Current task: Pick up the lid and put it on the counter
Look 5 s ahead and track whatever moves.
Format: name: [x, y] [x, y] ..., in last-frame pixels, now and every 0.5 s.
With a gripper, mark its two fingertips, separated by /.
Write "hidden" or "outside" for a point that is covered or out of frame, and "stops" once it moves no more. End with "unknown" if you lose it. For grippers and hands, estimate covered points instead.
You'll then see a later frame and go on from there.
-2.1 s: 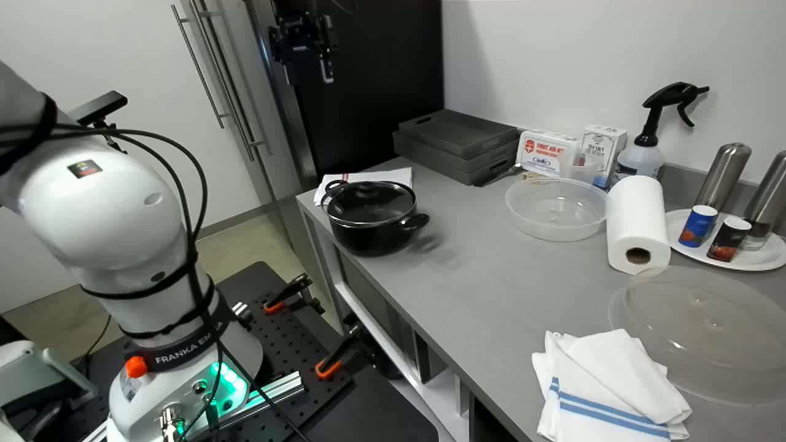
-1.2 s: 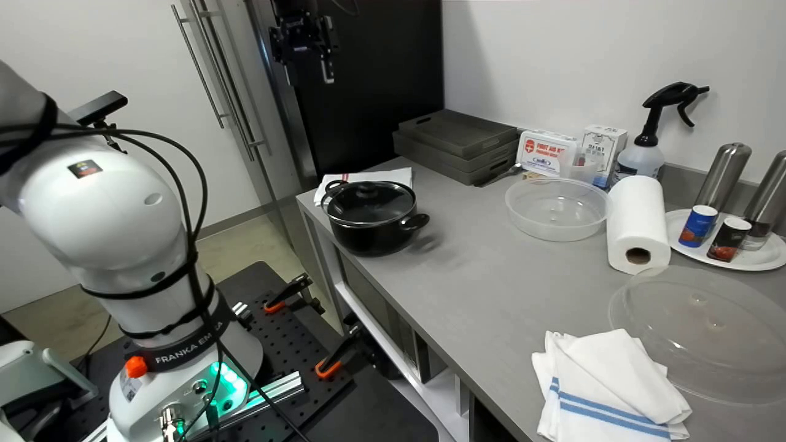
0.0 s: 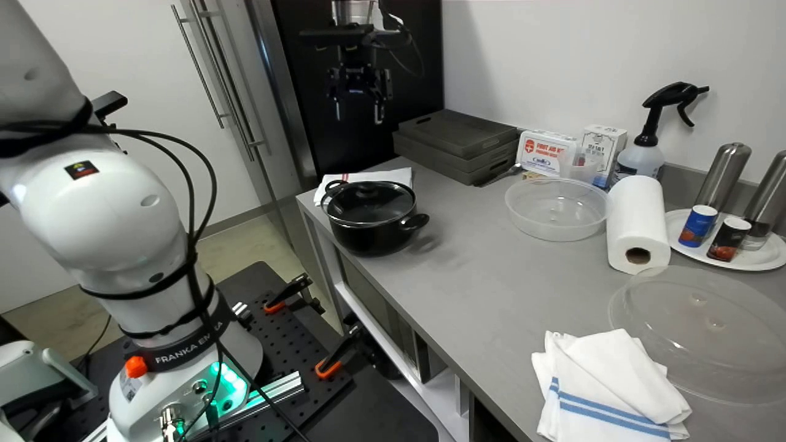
gripper: [380, 123]/[346, 120] [385, 139]/[352, 135] [388, 159]/[356, 152] [392, 175]/[360, 168] [388, 184]/[357, 177] [383, 190]/[352, 182] [379, 192]/[349, 184] [375, 194]/[352, 188] [372, 194]/[356, 190] stops

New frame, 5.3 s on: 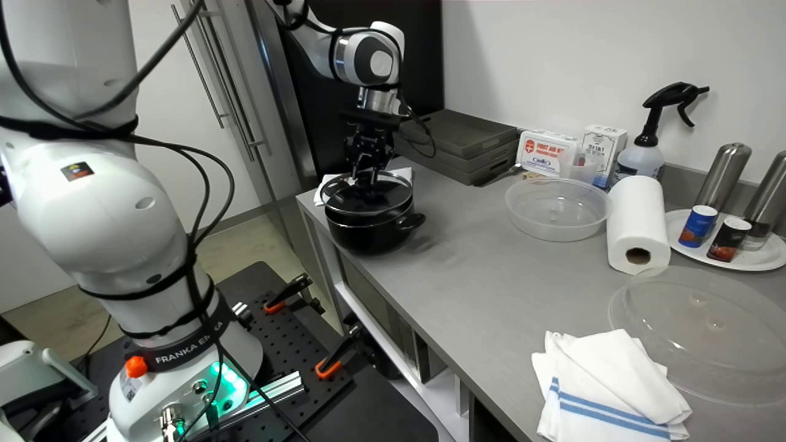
glass lid with black knob: [366, 192] [389, 184] [412, 177] [436, 172] [460, 182] [480, 193] [487, 213] [491, 233] [489, 255] [499, 273] [510, 279]
gripper: [373, 184]/[357, 180] [383, 173]/[367, 170] [409, 166]/[393, 161] [442, 165]/[426, 160] [468, 175]/[452, 167] [486, 186]/[471, 177] [499, 204]/[484, 192] [490, 231]/[477, 218] [487, 252]/[474, 238] [496, 269]/[485, 255] [508, 275]/[498, 261]

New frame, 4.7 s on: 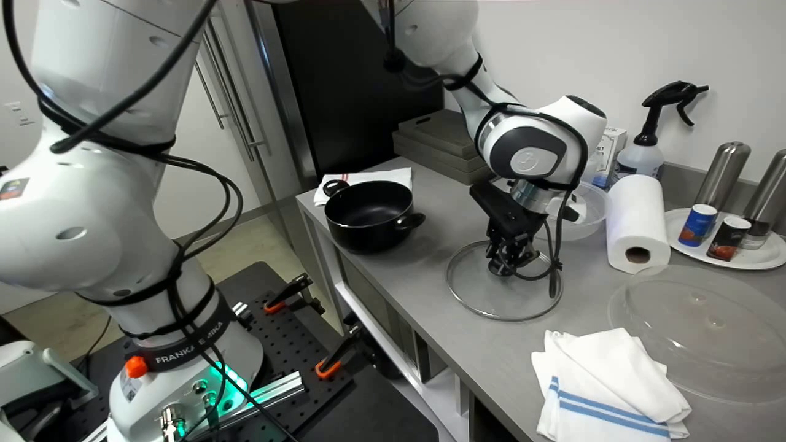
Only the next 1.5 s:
gripper: [501, 274]/[490, 260] [510, 274]/[499, 260] [522, 273]/[501, 246] [532, 252]/[508, 225]

